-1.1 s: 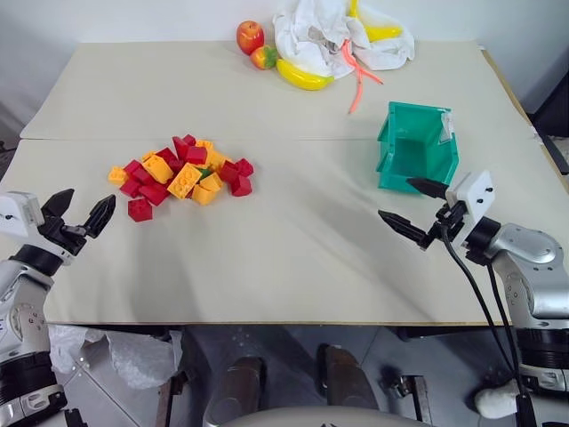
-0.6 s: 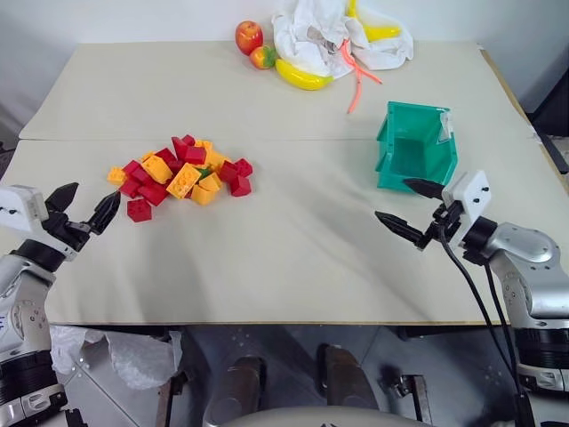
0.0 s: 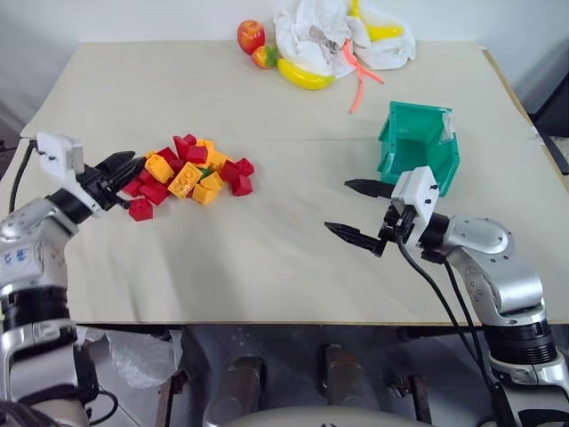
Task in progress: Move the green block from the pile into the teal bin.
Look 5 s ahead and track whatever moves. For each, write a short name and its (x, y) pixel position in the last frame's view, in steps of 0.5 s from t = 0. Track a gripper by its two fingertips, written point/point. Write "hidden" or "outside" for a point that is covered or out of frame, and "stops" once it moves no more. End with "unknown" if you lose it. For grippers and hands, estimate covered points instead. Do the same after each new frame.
green block: (204, 173) (201, 172) (196, 169) (196, 172) hidden hidden (208, 178) (216, 176) (212, 172) (208, 168) (251, 176)
long yellow sloped block: (184, 181) (188, 187) (204, 213) (204, 213) (204, 213) (203, 214) (205, 212) (213, 210) (208, 211) (204, 212) hidden
small yellow block: (212, 183) (214, 185) (226, 193) (233, 203) (233, 204) (234, 205) (237, 204) (245, 203) (241, 203) stops
small yellow block: (203, 194) (209, 196) (238, 204) (249, 207) (249, 208) (249, 210) (253, 210) (260, 208) (256, 209) stops
yellow rectangular block: (204, 149) (204, 151) (205, 154) (208, 152) (209, 151) (209, 149) (213, 148) (223, 147) (220, 145) (216, 144) (238, 134)
yellow rectangular block: (218, 161) (217, 162) (213, 165) (213, 164) (213, 163) (213, 162) (215, 161) (224, 159) (222, 157) (219, 156) (226, 149)
red cube block: (229, 173) (228, 170) (225, 163) (227, 171) (232, 169) (239, 165) (243, 165) (252, 164) (247, 164) stops
small red block: (244, 167) (243, 167) (238, 168) (239, 167) (250, 168) (263, 169) (267, 171) (276, 170) (272, 169) stops
red cube block: (241, 186) (241, 186) (243, 185) (253, 183) (259, 183) (267, 183) (270, 183) (278, 182) (274, 182) stops
red cube block: (196, 155) (202, 159) (228, 177) (238, 185) (241, 187) (245, 190) (248, 190) (256, 189) (252, 189) (249, 189) hidden
left gripper: (135, 152)/(146, 157) (177, 153)/(179, 159) (206, 170)/(207, 176) (176, 137)/(178, 141) (203, 155)/(206, 159) (226, 177)/(230, 181) (175, 178)/(190, 186) (137, 180)/(164, 197) (166, 170)/(186, 188) (195, 160)/(207, 180) (247, 167)/(257, 190)
right gripper: (344, 183)/(324, 222) (336, 179)/(317, 219) (342, 178)/(323, 218) (343, 178)/(324, 219) (344, 178)/(325, 218) (345, 177)/(327, 217) (349, 178)/(331, 218) (355, 177)/(336, 217) (352, 180)/(333, 219) (349, 182)/(330, 220) (370, 189)/(349, 225)

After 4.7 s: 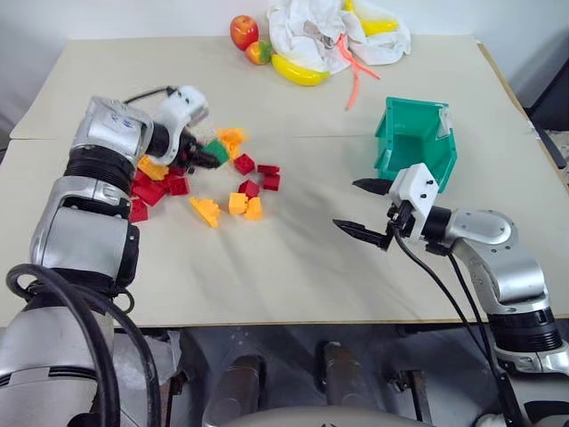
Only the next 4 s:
green block: (215, 152) (275, 192) (324, 222) (326, 219) (328, 218) (343, 208) hidden hidden hidden
yellow rectangular block: (231, 136) (243, 133) (252, 130) (252, 131) (254, 131) (256, 130) (254, 130) (250, 130) (245, 130)
left gripper: (207, 145)/(220, 165) (274, 182)/(282, 207) (330, 204)/(333, 240) (280, 187)/(286, 223) (247, 188)/(254, 231) (254, 184)/(265, 228) (268, 169)/(283, 213) (277, 155)/(291, 201) (285, 141)/(300, 189)
right gripper: (352, 183)/(333, 221) (381, 192)/(359, 229) (407, 197)/(382, 233) (388, 203)/(364, 238) (349, 206)/(328, 237) (341, 196)/(326, 217) (363, 174)/(345, 195) (384, 148)/(358, 177) (405, 123)/(371, 159)

